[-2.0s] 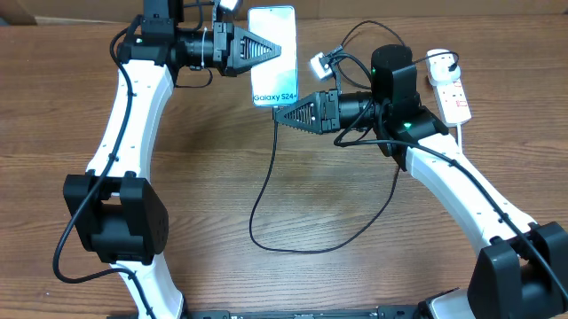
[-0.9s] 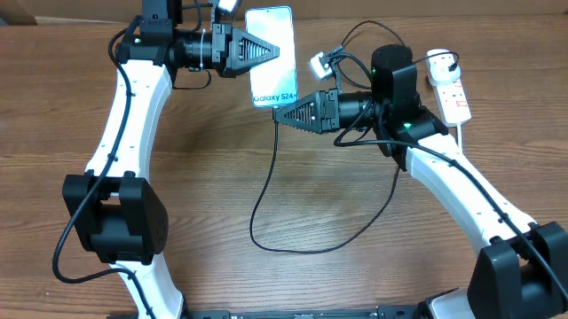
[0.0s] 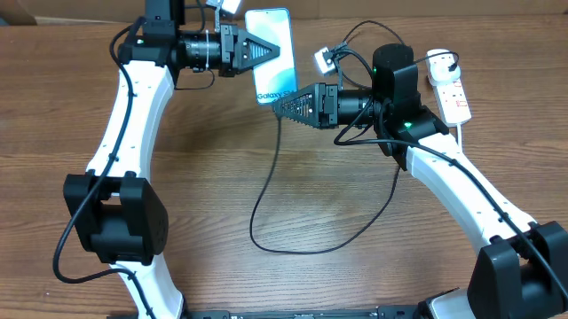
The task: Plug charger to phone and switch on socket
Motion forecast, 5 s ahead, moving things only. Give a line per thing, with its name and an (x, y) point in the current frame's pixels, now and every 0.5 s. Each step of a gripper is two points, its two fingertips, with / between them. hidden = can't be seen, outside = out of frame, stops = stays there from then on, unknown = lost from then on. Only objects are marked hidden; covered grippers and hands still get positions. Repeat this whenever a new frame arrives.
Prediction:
Galaxy smartphone: (272, 57) (243, 55) (266, 73) (271, 96) (279, 106) (281, 111) (279, 113) stops
robot's left gripper: (274, 50)/(274, 50) (248, 51)/(248, 51) (271, 72)/(271, 72) (275, 91)/(276, 91) (283, 104)/(283, 104) (282, 107)/(284, 106) (273, 110)/(283, 105) (254, 112)/(272, 105) (207, 87)/(245, 79) (185, 71)/(225, 63) (184, 78)/(225, 69)
robot's right gripper: (276, 107)/(283, 109) (282, 108)/(300, 117) (295, 107)/(320, 117) (297, 107)/(323, 117) (298, 107)/(323, 117) (298, 107)/(324, 117) (299, 109)/(325, 119) (301, 108)/(327, 119) (351, 111)/(381, 125) (463, 53)/(497, 79) (472, 79)/(503, 105)

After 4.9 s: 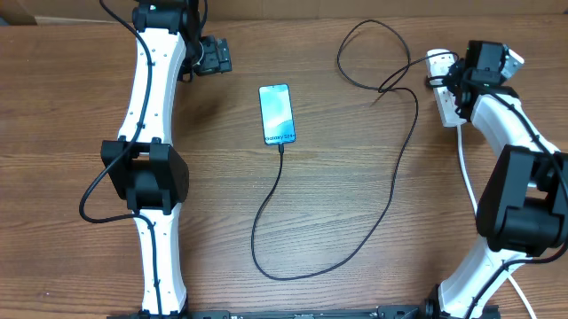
robot's left gripper: (184, 77)/(225, 69) (184, 77)/(225, 68) (184, 77)/(225, 68) (184, 76)/(225, 68) (184, 76)/(225, 68) (184, 76)/(225, 68) (184, 76)/(225, 68) (184, 76)/(225, 68) (185, 82)/(225, 73) (197, 82)/(237, 74) (197, 68)/(247, 67)
robot's right gripper: (464, 75)/(496, 100) (476, 81)/(506, 106) (465, 84)/(496, 107) (463, 85)/(492, 109) (462, 83)/(490, 109) (461, 84)/(489, 110) (459, 84)/(486, 109) (457, 86)/(485, 110) (471, 77)/(503, 103) (507, 69)/(548, 102) (506, 95)/(548, 129)

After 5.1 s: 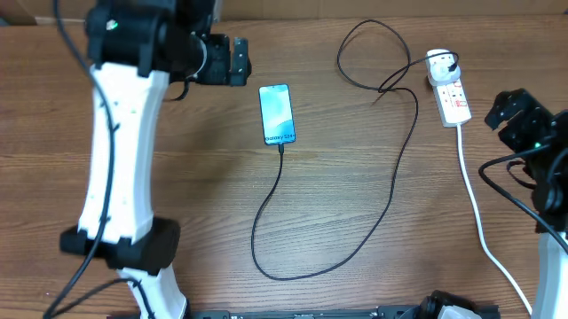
robot's left gripper: (191, 72)/(243, 72) (135, 124)/(200, 127) (137, 188)/(196, 192) (137, 196)/(195, 199) (139, 218)/(196, 221) (139, 224)/(195, 227) stops
robot's right gripper: (500, 99)/(541, 133) (487, 92)/(526, 121) (485, 90)/(523, 119) (486, 87)/(525, 116) (485, 89)/(523, 118) (485, 90)/(523, 119) (480, 97)/(519, 126) (424, 115)/(473, 117) (413, 150)/(464, 143) (411, 168)/(463, 158) (407, 176)/(459, 165)

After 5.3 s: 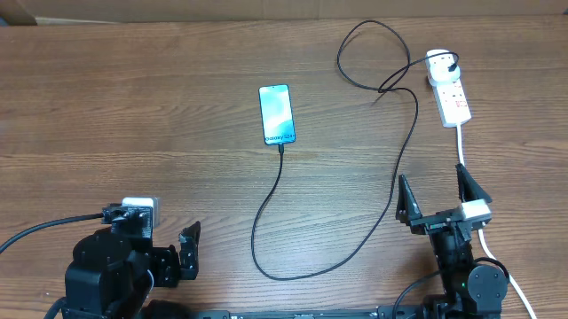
robot's left gripper: (139, 225)/(195, 227) (139, 225)/(195, 227) (139, 225)/(195, 227) (139, 225)/(195, 227) (139, 225)/(195, 227) (139, 225)/(195, 227) (139, 225)/(195, 227) (143, 219)/(199, 221) (175, 177)/(227, 204) (177, 167)/(229, 189) (162, 170)/(214, 182)
robot's right gripper: (405, 176)/(456, 165) (397, 183)/(445, 173) (404, 180)/(451, 175) stops

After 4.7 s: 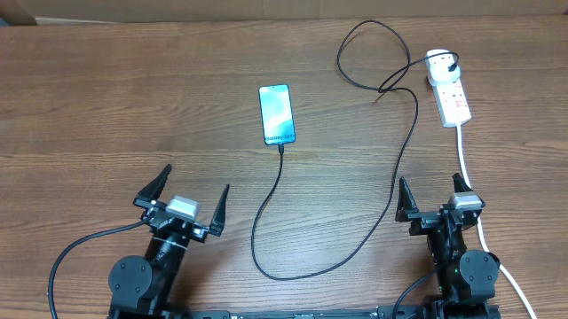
robot's left gripper: (171, 166)/(223, 184) (158, 173)/(210, 184) (156, 175)/(208, 183) (156, 184)/(205, 190) (149, 186)/(198, 188) stops

